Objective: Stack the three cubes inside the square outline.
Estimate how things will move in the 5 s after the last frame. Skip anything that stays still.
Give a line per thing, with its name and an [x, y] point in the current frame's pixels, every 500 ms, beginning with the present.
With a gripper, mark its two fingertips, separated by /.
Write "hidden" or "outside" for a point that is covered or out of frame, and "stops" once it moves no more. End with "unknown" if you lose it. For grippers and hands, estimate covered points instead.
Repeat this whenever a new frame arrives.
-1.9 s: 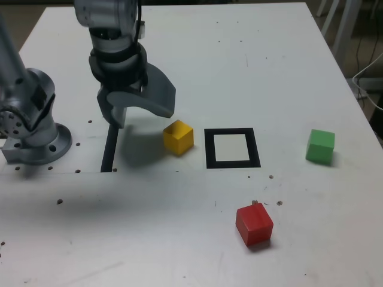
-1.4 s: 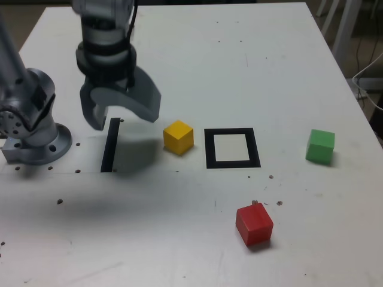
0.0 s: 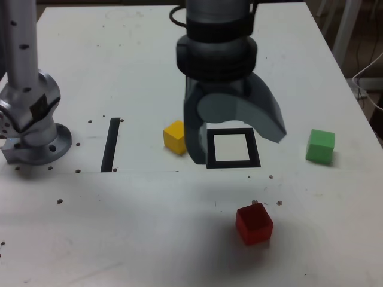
red cube: [254, 224] [254, 224] [254, 224] [254, 224] [254, 224] [250, 226] [243, 204] [234, 165] [225, 137] [223, 131] [227, 136]
gripper: [276, 153]/[206, 151] [301, 182]/[232, 183] [285, 198]/[225, 204] [276, 210]/[223, 219] [267, 220]/[230, 227] [262, 222]/[234, 228] [258, 214]/[235, 219] [239, 155]/[216, 158] [237, 140]/[215, 140] [231, 129]/[211, 129] [236, 136]/[217, 136]

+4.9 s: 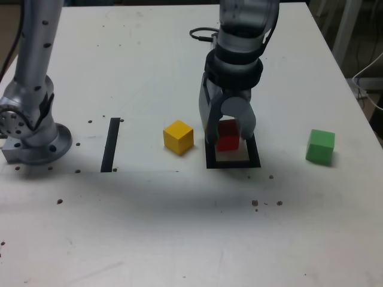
gripper: [237, 135]/[218, 135] [243, 137]/[218, 137] [256, 137]/[220, 138] [260, 121]/[209, 123] [254, 116]/[201, 119] [214, 104]/[164, 111] [193, 113]/[151, 126] [199, 132]/[161, 146] [194, 124]/[158, 140] [189, 132]/[162, 143] [189, 134]/[169, 144]

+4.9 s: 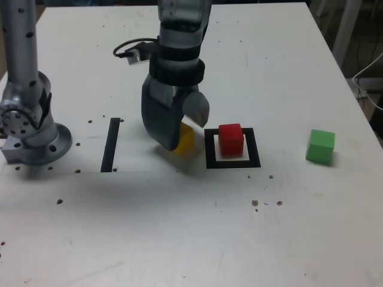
yellow cube: [180, 138] [181, 136] [185, 114] [216, 101] [228, 107] [230, 118] [232, 120] [235, 122] [233, 122] stops
gripper: [188, 134]/[167, 144] [186, 136]/[171, 143] [190, 114]/[175, 121] [233, 100]/[216, 102] [235, 112]/[217, 112] [238, 120]/[220, 121] [241, 121]/[222, 122] [252, 125]/[225, 126] [251, 126]/[216, 127] [266, 120]/[214, 121] [274, 119]/[221, 120]

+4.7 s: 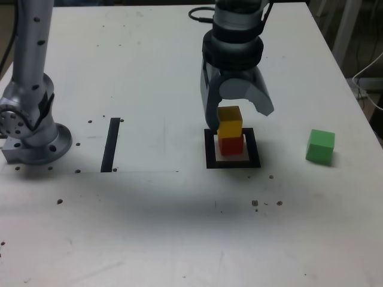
green cube: [320, 146] [320, 146] [320, 146] [320, 146] [320, 146] [320, 146] [320, 146] [320, 146] [320, 146] [318, 148] [312, 131]
gripper: [269, 118]/[216, 119] [271, 118]/[218, 118] [264, 84]/[207, 86] [317, 73]/[253, 74] [332, 104]/[269, 95] [359, 135]/[296, 122] [355, 149]/[300, 137] [345, 150]/[305, 142] [340, 155]/[308, 149] [326, 156]/[310, 153] [322, 141]/[310, 139]

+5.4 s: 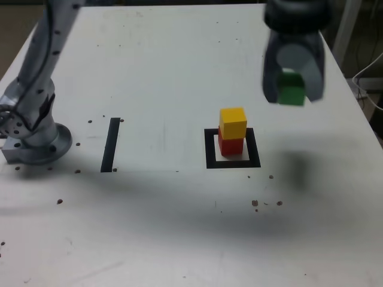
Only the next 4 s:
green cube: [291, 89] [247, 72] [237, 88] [236, 94] [235, 100] [234, 106] stops
gripper: [298, 97]/[285, 96] [254, 81]/[241, 80] [243, 96]/[230, 96] [239, 109]/[226, 108] [260, 112]/[225, 111] [279, 113]/[222, 110] [264, 97]/[204, 96] [205, 99]/[148, 90] [144, 115]/[89, 103]

